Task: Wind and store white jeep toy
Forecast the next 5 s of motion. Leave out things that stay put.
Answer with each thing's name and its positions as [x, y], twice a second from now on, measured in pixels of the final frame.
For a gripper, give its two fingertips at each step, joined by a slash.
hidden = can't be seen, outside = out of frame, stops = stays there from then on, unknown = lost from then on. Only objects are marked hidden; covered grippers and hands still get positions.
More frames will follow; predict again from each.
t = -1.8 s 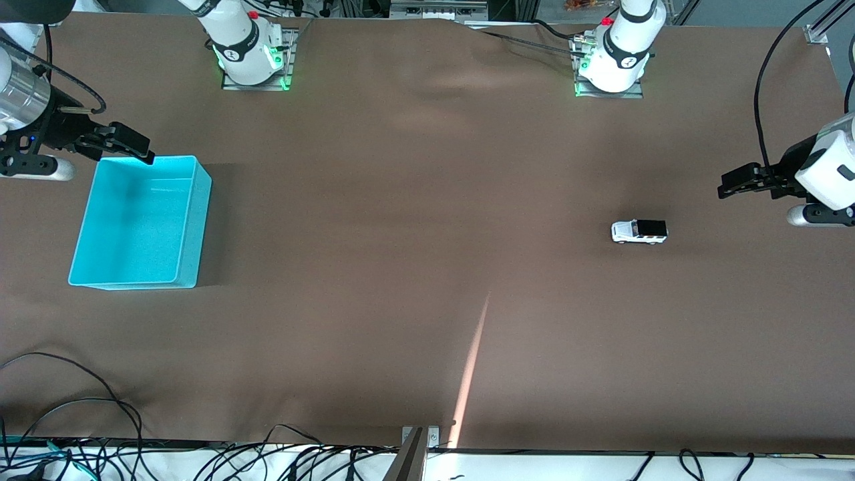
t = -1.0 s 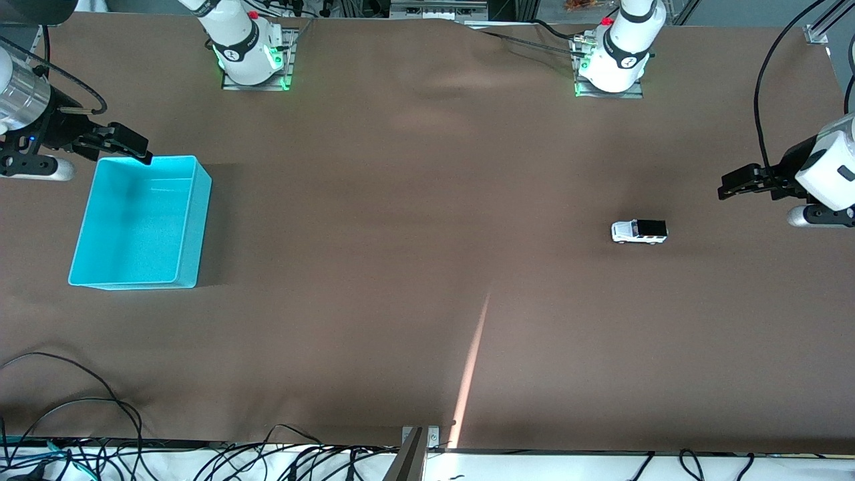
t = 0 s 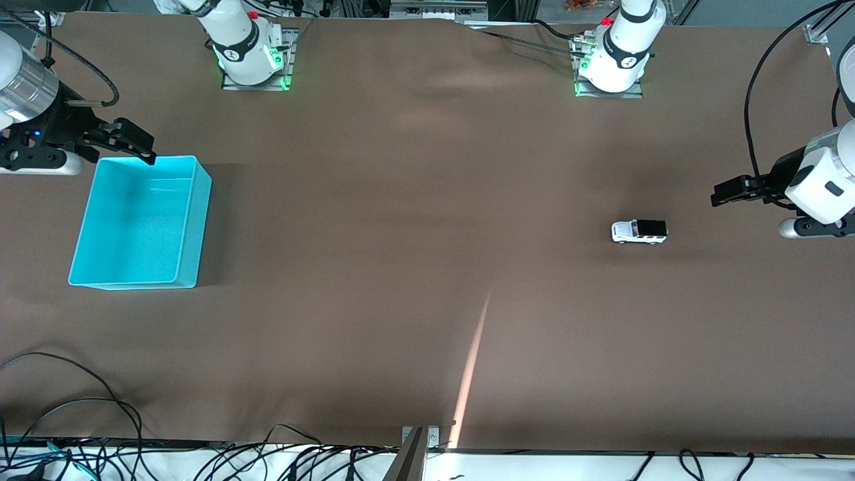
white toy jeep: [640, 231] [640, 231] [640, 231] [640, 231] [640, 231] [640, 231] [640, 231] [640, 232] [637, 234] [603, 232] [585, 229]
robot's left gripper: [715, 201]/[762, 198] [697, 219]/[734, 195] [684, 246]/[699, 205] [670, 255]/[669, 216] [653, 253]/[649, 218] [657, 250]/[653, 216] [655, 249]/[651, 216] [647, 244]/[645, 222] [645, 243]/[644, 225] [609, 242]/[607, 224] [592, 236]/[590, 219]

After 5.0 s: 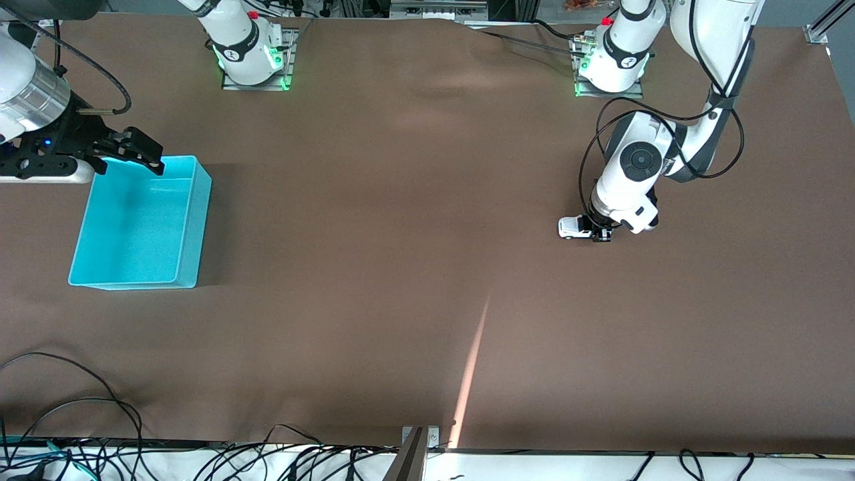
white toy jeep: [585, 228] [593, 228] [615, 231] [638, 233] [659, 235] [670, 236] [672, 237] [672, 237] [655, 234] [612, 229] [540, 219]
robot's left gripper: [592, 236]/[590, 219] [600, 237]/[599, 219] [622, 239]/[620, 221] [646, 241]/[644, 223] [669, 243]/[667, 225] [681, 244]/[678, 226] [683, 251]/[680, 229] [693, 260]/[689, 227] [701, 256]/[700, 222] [719, 248]/[721, 227] [725, 257]/[738, 225]

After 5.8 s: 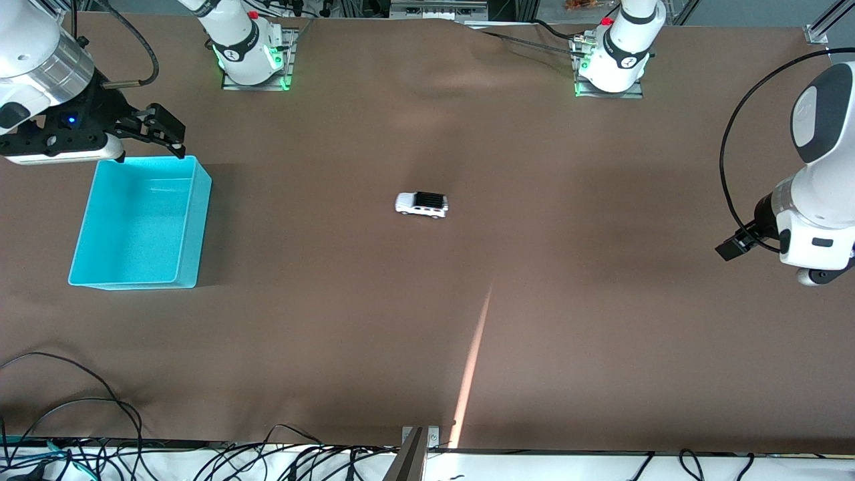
white toy jeep: [422, 204] [341, 195] [270, 188] [234, 184] stops
robot's left gripper: [723, 248]/[765, 219] [726, 236]/[775, 218] [730, 230]/[782, 225] [729, 230]/[782, 226] [730, 230]/[782, 226] [724, 229]/[776, 226] [710, 223]/[761, 221] [708, 206]/[760, 205] [713, 200]/[766, 197] [716, 202]/[768, 198] [714, 188]/[766, 184]
robot's right gripper: [125, 158]/[180, 154] [122, 159]/[176, 156] [121, 159]/[175, 156] [121, 159]/[175, 156] [102, 168]/[155, 168] [88, 172]/[139, 175] [100, 181]/[150, 183] [146, 198]/[189, 201] [185, 195]/[220, 205] [205, 171]/[229, 194] [221, 159]/[231, 190]

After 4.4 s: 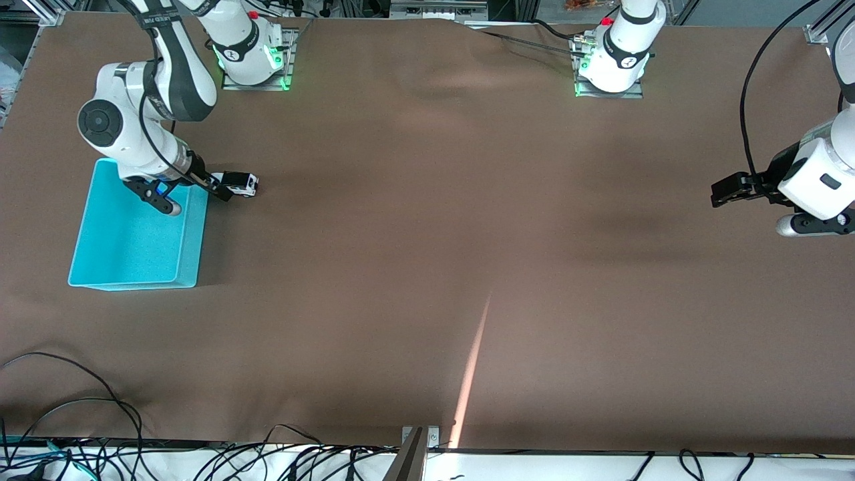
white toy jeep: [232, 184] [232, 184] [232, 184] [232, 184] [232, 184] [231, 189] [229, 201] [190, 200] [141, 196] [135, 205] [135, 211]
robot's left gripper: [716, 201]/[768, 198] [717, 192]/[769, 188] [712, 180]/[764, 176] [718, 182]/[769, 178] stops
robot's right gripper: [201, 174]/[228, 195] [218, 162]/[230, 192] [228, 159]/[231, 190] [232, 161]/[232, 190] [234, 165]/[233, 194] [233, 179]/[232, 196] [231, 192]/[231, 209] [201, 194]/[208, 210] [124, 188]/[140, 199] [127, 200]/[144, 208] [128, 204]/[146, 211]

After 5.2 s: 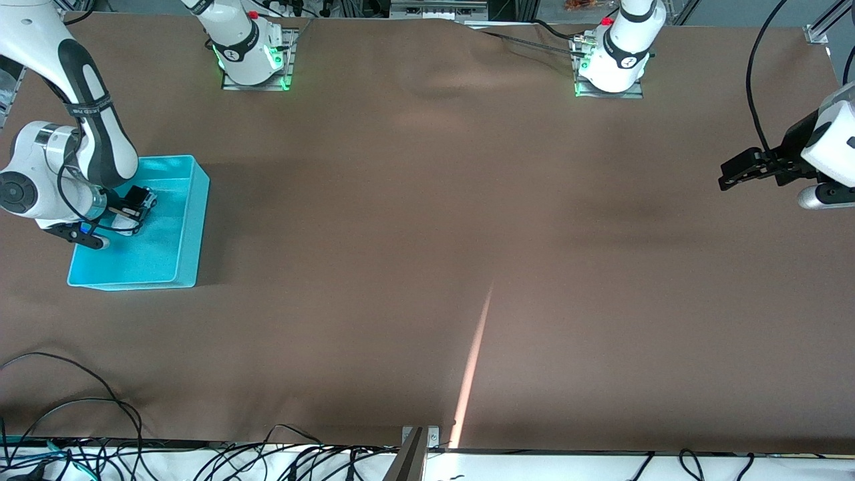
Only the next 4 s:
robot's right gripper: [125, 203]/[143, 210] [127, 205]/[146, 212] [100, 199]/[137, 213] [90, 187]/[129, 203] [76, 154]/[118, 169] [94, 157]/[139, 170] [97, 161]/[146, 165] [91, 162]/[141, 162] [84, 161]/[134, 162]

